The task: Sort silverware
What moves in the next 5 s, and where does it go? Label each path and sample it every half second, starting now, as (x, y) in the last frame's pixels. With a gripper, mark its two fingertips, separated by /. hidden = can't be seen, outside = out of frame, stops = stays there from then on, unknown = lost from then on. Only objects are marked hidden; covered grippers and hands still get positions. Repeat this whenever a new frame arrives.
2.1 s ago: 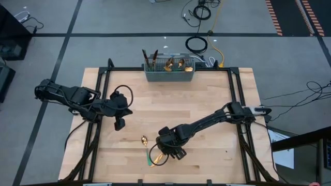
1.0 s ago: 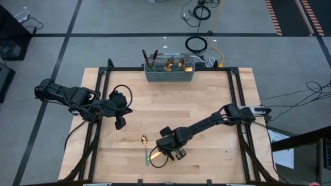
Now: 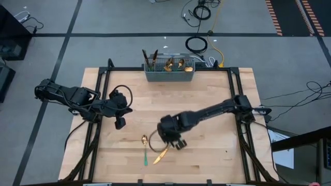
gold knife with green handle: (165, 151) (165, 151) (165, 151) (165, 149) (164, 141) (162, 125) (161, 116) (160, 117) (159, 117) (160, 117) (159, 107)
robot's right gripper: (169, 136)/(168, 135) (169, 146)/(165, 140) (171, 146)/(167, 141) (173, 144)/(173, 143) (172, 137)/(172, 137) (168, 121)/(168, 121) (157, 103)/(157, 103) (162, 120)/(160, 115) (168, 118)/(167, 113) (170, 116)/(170, 116) (162, 107)/(162, 107)

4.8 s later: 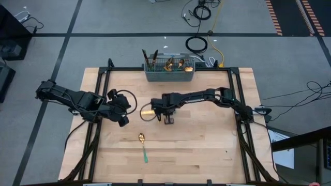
gold knife with green handle: (159, 112) (159, 101) (158, 96) (157, 95) (157, 95) (156, 96) (157, 96) (157, 96) (157, 96) (165, 104) (173, 115)
robot's left gripper: (130, 106)/(130, 106) (130, 106)/(130, 106) (131, 99)/(131, 99) (136, 97)/(136, 97) (143, 93)/(143, 93) (153, 97)/(153, 97) (159, 101)/(159, 101) (162, 100)/(162, 100) (151, 96)/(151, 96) (160, 103)/(160, 103) (166, 118)/(166, 118)
robot's right gripper: (166, 111)/(166, 111) (156, 103)/(156, 103) (158, 94)/(158, 92) (157, 93)/(157, 93) (157, 83)/(157, 83) (166, 76)/(166, 76) (165, 84)/(165, 84) (170, 85)/(170, 85) (169, 86)/(169, 86) (169, 89)/(169, 89) (173, 89)/(173, 89)

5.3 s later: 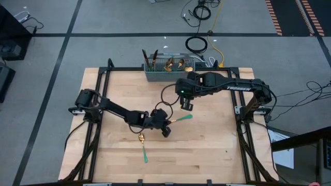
gold knife with green handle: (175, 120) (175, 120) (175, 120) (175, 120) (174, 119) (170, 111) (159, 90) (151, 55) (147, 51) (147, 57) (148, 62)
robot's left gripper: (171, 122)/(171, 122) (145, 111)/(145, 111) (135, 106)/(135, 106) (132, 106)/(132, 106) (131, 106)/(131, 106) (129, 105)/(129, 105) (128, 105)/(128, 105) (127, 102)/(127, 103) (126, 102)/(126, 103) (125, 102)/(125, 102) (132, 113)/(132, 113)
robot's right gripper: (183, 92)/(183, 92) (179, 113)/(179, 108) (176, 121)/(174, 116) (178, 123)/(177, 119) (177, 122)/(177, 122) (173, 114)/(173, 114) (153, 93)/(153, 93) (152, 57)/(152, 57) (145, 53)/(145, 53) (147, 59)/(149, 58) (148, 52)/(153, 46)

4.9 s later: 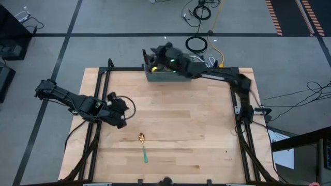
gold spoon with green handle: (144, 147) (144, 147) (144, 147) (144, 147) (154, 124) (162, 90) (164, 59) (171, 55) (173, 60) (172, 63) (172, 64)
robot's left gripper: (128, 108)/(128, 108) (141, 136)/(140, 137) (145, 142)/(140, 146) (145, 143)/(142, 145) (152, 129)/(152, 129) (162, 88)/(162, 88) (163, 53)/(163, 53) (170, 52)/(170, 52) (173, 57)/(172, 57) (173, 57)/(172, 58) (171, 60)/(170, 61)
robot's right gripper: (145, 54)/(150, 50) (180, 60)/(184, 52) (193, 77)/(195, 69) (193, 78)/(195, 69) (201, 78)/(203, 70) (215, 72)/(218, 64) (217, 71)/(219, 63) (217, 72)/(219, 64) (216, 73)/(218, 66) (212, 76)/(214, 68) (212, 77)/(213, 69)

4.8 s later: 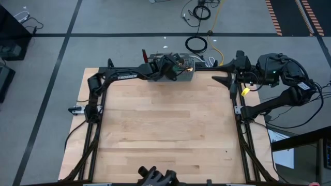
robot's left gripper: (172, 57)/(171, 58) (173, 59)/(172, 60) (174, 59)/(172, 61) (172, 64)/(170, 65) (171, 55)/(169, 59) (141, 45)/(142, 51) (126, 69)/(125, 75) (126, 82)/(124, 87) (125, 90)/(124, 95) (129, 94)/(127, 98) (129, 89)/(130, 92)
robot's right gripper: (212, 76)/(214, 69) (212, 77)/(213, 69) (212, 78)/(213, 71) (212, 80)/(213, 72) (213, 82)/(214, 73) (249, 77)/(249, 68) (261, 82)/(259, 75) (241, 94)/(239, 86) (220, 104)/(218, 98) (214, 107)/(212, 101) (208, 112)/(207, 106)

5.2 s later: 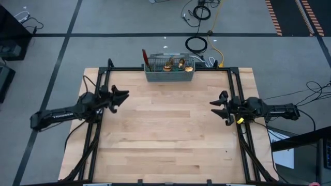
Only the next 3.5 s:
robot's left gripper: (130, 91)/(129, 95) (129, 103)/(128, 108) (133, 107)/(133, 111) stops
robot's right gripper: (211, 110)/(209, 104) (212, 117)/(210, 110) (213, 124)/(210, 117) stops

